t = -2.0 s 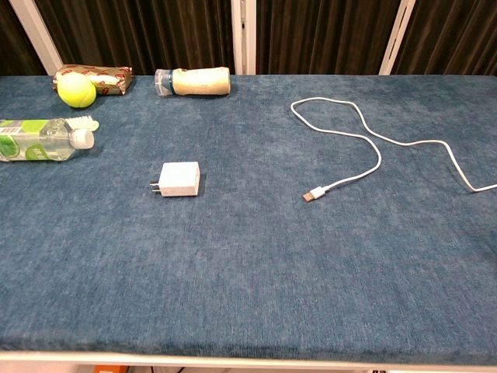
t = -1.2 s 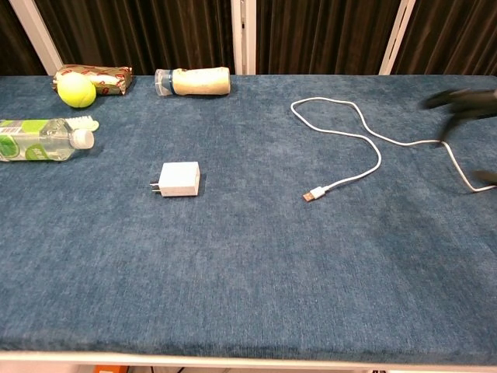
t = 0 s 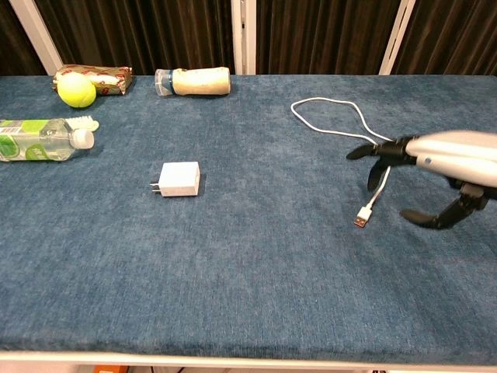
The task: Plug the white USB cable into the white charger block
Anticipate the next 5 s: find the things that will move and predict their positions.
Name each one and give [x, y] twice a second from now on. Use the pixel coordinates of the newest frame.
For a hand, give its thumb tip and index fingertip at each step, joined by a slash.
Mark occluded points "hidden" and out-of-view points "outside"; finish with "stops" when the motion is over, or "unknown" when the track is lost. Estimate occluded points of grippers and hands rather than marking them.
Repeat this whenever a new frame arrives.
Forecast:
white USB cable: [383, 149] [383, 149] [383, 149] [383, 149] [383, 149] [384, 146] [387, 140] [390, 127] [394, 124] [399, 126] [401, 126]
left robot hand: outside outside outside outside outside outside outside [72, 191]/[124, 124] [143, 198]/[173, 150] [166, 208]/[193, 166] [171, 197]/[191, 166]
right robot hand: [401, 213]/[370, 190] [391, 208]/[368, 195] [378, 219]/[357, 207] [372, 216]/[355, 210] [369, 214]/[358, 211] [373, 202]/[364, 199] [384, 178]/[374, 172] [408, 119]/[398, 109] [429, 104]/[422, 95] [441, 110]/[433, 99] [445, 109]/[438, 99]

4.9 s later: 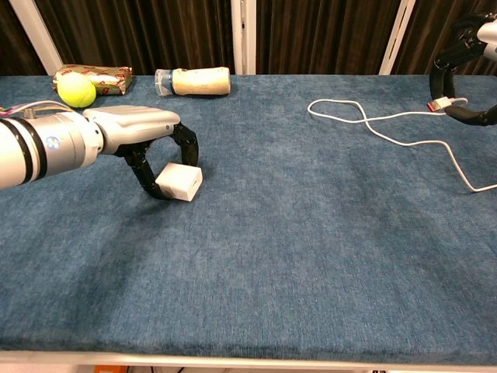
white USB cable: [401, 126] [401, 126] [391, 132] [379, 134] [367, 134] [359, 135] [357, 135] stops
white charger block: [178, 182] [180, 183] [182, 169] [196, 142] [208, 128] [220, 127] [224, 129] [226, 130] [226, 131] [223, 133] [223, 135]
left robot hand: [170, 197]/[191, 166] [173, 199]/[191, 167] [179, 186]/[184, 156] [200, 157]/[188, 127] [216, 144]/[197, 113] [228, 144]/[209, 111] [232, 146]/[213, 113] [233, 147]/[215, 114] [234, 149]/[216, 115] [231, 151]/[215, 116] [231, 153]/[215, 117]
right robot hand: [445, 110]/[437, 99] [447, 109]/[440, 99] [412, 118]/[406, 109] [337, 125]/[331, 115] [284, 128]/[279, 118] [263, 130]/[259, 119] [258, 130]/[254, 120] [258, 133]/[254, 123] [257, 136]/[253, 125] [254, 137]/[250, 127] [252, 136]/[248, 127]

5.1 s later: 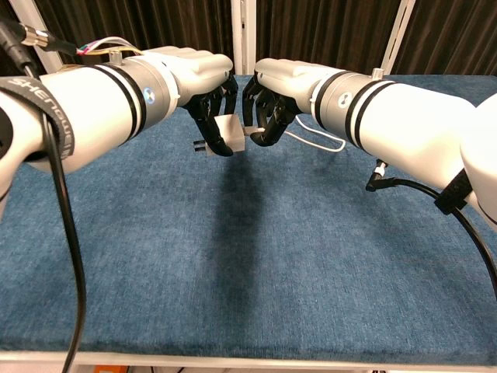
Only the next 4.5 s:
white USB cable: [355, 136] [355, 136] [355, 137] [354, 137] [354, 137] [353, 138] [353, 138] [346, 142] stops
white charger block: [223, 135] [223, 137] [224, 137] [224, 136] [221, 139] [219, 141] [220, 138] [191, 155] [195, 170] [195, 170]
left robot hand: [231, 154]/[215, 117] [231, 156]/[216, 120] [232, 157]/[217, 120] [232, 156]/[217, 119] [229, 158]/[216, 121] [228, 161]/[216, 123] [228, 157]/[213, 120] [196, 173]/[187, 138] [151, 131]/[155, 85] outside
right robot hand: [252, 136]/[248, 127] [251, 138]/[248, 128] [254, 138]/[251, 130] [259, 136]/[257, 130] [259, 137]/[257, 132] [257, 139]/[255, 133] [269, 141]/[255, 122] [360, 107]/[333, 66] [464, 73]/[439, 22] outside

